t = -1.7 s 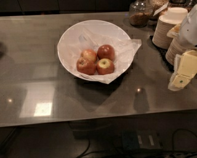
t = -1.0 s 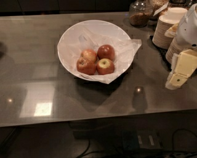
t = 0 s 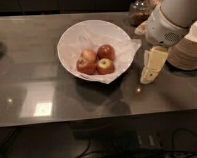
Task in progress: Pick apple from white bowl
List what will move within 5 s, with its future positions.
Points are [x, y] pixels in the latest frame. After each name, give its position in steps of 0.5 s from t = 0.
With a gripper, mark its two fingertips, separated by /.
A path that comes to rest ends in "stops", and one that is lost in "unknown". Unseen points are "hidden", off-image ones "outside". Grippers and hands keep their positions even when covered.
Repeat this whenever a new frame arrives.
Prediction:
robot gripper with yellow fingers: [136, 32]/[144, 81] [134, 31]/[140, 79] [127, 29]/[134, 76] [119, 31]/[126, 72] [112, 39]/[118, 68] [109, 41]/[115, 68] [108, 43]/[114, 70] [106, 46]/[113, 72] [106, 48]/[112, 74] [105, 49]/[111, 74] [105, 46]/[112, 71]

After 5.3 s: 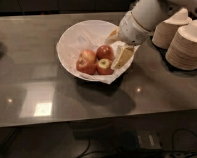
dark red apple: [105, 54] [105, 54] [105, 54] [105, 54] [105, 54] [105, 54] [105, 53] [104, 53] [102, 53] [101, 54] [100, 54]
robot gripper with yellow fingers: [106, 43]/[114, 68] [105, 37]/[114, 63] [104, 38]/[112, 63] [103, 42]/[110, 64] [103, 47]/[109, 67] [104, 52]/[110, 70] [105, 57]/[111, 74] [104, 57]/[110, 74] [103, 57]/[110, 74] stops

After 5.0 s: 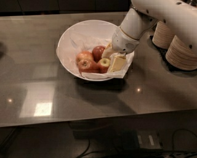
red-yellow apple with sticker: [105, 66] [105, 66] [106, 66] [105, 66] [105, 66] [105, 63] [104, 56] [103, 59] [113, 63] stops
dark red apple: [100, 54] [100, 54] [101, 54] [100, 54] [100, 54] [101, 54] [103, 55] [103, 55] [105, 55] stops
red apple: [88, 68] [88, 68] [89, 68] [88, 68] [88, 68] [89, 68] [91, 68] [94, 69] stops
robot gripper with yellow fingers: [103, 58]/[109, 73] [103, 58]/[109, 73] [104, 58]/[109, 73] [103, 58]/[108, 72] [103, 58]/[108, 72] [102, 54]/[108, 69] [99, 44]/[106, 60] [100, 43]/[103, 49] [98, 38]/[99, 41] [96, 33]/[97, 37] [95, 33]/[97, 36]

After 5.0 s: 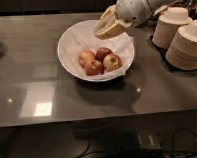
robot gripper with yellow fingers: [95, 33]/[97, 36] [94, 29]/[100, 41] [93, 15]/[107, 53] [94, 15]/[106, 51] [95, 24]/[102, 48] [101, 33]/[107, 52] [107, 41]/[111, 57] [109, 45]/[112, 61] [110, 48]/[114, 65] [110, 49]/[114, 66] [108, 45]/[111, 63]

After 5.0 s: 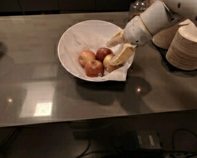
robot gripper with yellow fingers: [108, 45]/[111, 63] [103, 33]/[108, 53] [102, 31]/[108, 52] [104, 35]/[109, 57] [105, 42]/[109, 62] [106, 48]/[110, 66] [107, 52]/[111, 68] [107, 52]/[111, 69] [107, 53]/[112, 70] [107, 55]/[112, 71] [107, 56]/[112, 72]

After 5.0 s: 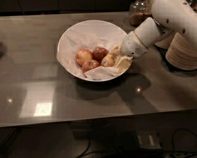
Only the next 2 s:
red-yellow apple with sticker: [110, 63] [111, 62] [113, 54] [115, 47] [117, 43]
dark red apple: [101, 55] [102, 55] [104, 56] [106, 57] [106, 57]
robot gripper with yellow fingers: [107, 56]/[112, 72] [109, 55]/[113, 70] [109, 47]/[115, 64] [109, 39]/[116, 58] [111, 34]/[119, 54]

